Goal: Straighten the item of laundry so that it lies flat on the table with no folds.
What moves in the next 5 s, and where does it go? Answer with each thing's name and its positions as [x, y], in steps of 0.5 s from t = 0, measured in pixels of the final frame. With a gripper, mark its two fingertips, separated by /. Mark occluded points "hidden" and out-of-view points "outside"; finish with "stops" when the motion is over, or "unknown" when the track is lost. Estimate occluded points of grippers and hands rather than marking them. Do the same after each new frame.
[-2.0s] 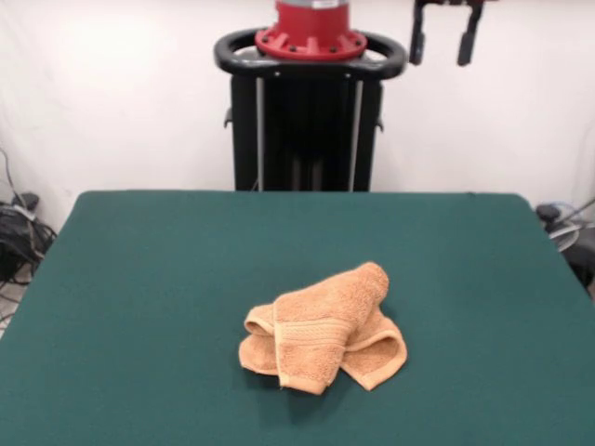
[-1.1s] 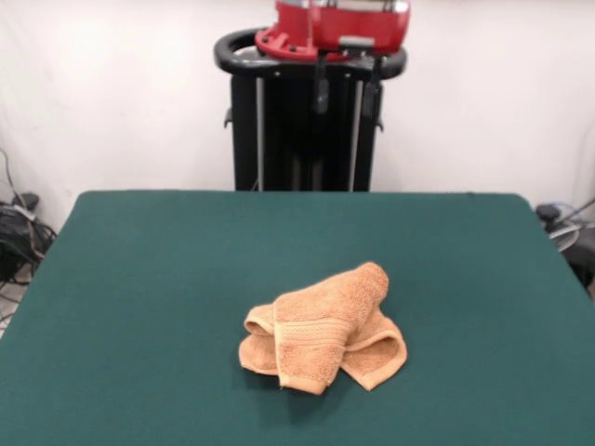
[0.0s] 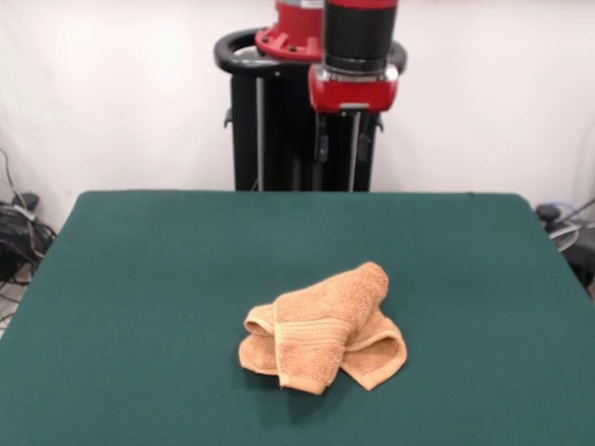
gripper: [361, 160]/[332, 161] [352, 169]/[323, 170] [343, 180]/[314, 181] [336, 193]/[307, 195] [333, 214]/[305, 216] [332, 216]/[304, 219] [331, 217]/[302, 220] [325, 248]/[295, 251] [326, 271]/[296, 273] stops

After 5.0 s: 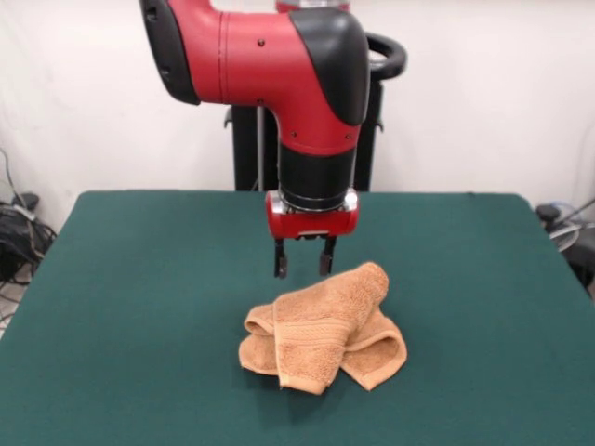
gripper: [323, 274]/[293, 277] [316, 275]/[286, 278] [314, 275]/[284, 277] [313, 282]/[284, 285] [328, 293]/[297, 297] [315, 317]/[283, 320] [293, 314]/[259, 316] [288, 315]/[253, 317] stops

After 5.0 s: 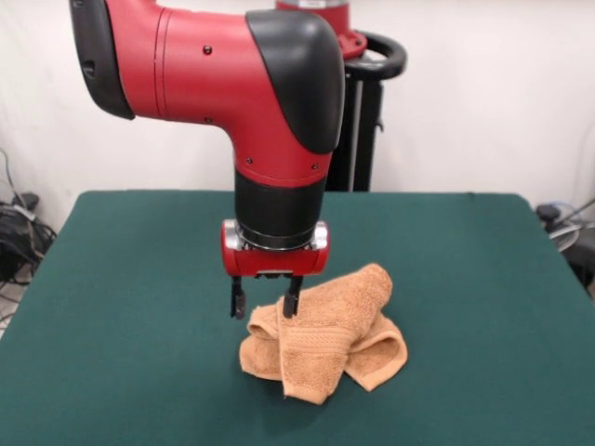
gripper: [287, 316]/[251, 318] [289, 316]/[254, 318] [306, 317]/[271, 319] [326, 317]/[291, 321] [321, 317]/[286, 320] [315, 316]/[280, 320] [315, 317]/[280, 320] [340, 326]/[307, 331] [358, 333]/[326, 338] [349, 332]/[316, 337] [343, 331]/[310, 336]

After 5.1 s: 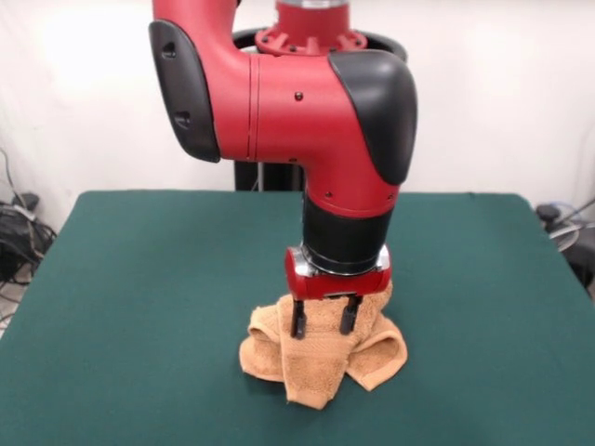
gripper: [343, 332]/[311, 337] [343, 333]/[310, 338] [340, 333]/[307, 338] [338, 339]/[313, 342] [326, 344]/[326, 344] [326, 344]/[326, 344] [326, 312]/[326, 312] [330, 250]/[330, 250] [335, 228]/[312, 229] [336, 230]/[298, 232] [343, 253]/[305, 255]

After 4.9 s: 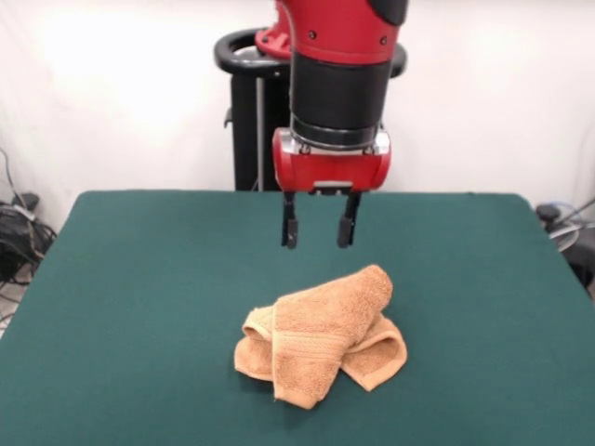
gripper: [340, 246]/[303, 247] [358, 279]/[322, 282] [387, 290]/[354, 294] [384, 283]/[352, 288] [381, 277]/[348, 281] [379, 282]/[346, 286] [379, 303]/[346, 307] [380, 310]/[347, 315] [381, 325]/[349, 330] [383, 333]/[351, 339] [364, 340]/[364, 340]

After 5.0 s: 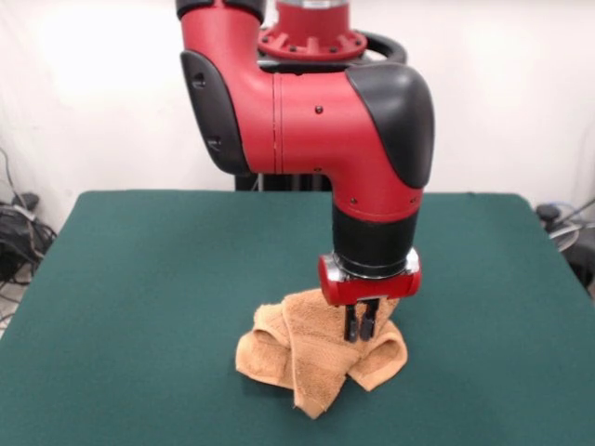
gripper: [364, 340]/[364, 340] [364, 340]/[364, 340] [359, 322]/[359, 322] [343, 286]/[343, 286] [344, 269]/[307, 270] [340, 273]/[303, 275] [343, 282]/[307, 285] [322, 277]/[287, 279] [305, 273]/[269, 275] [315, 273]/[280, 275] [314, 271]/[278, 273]

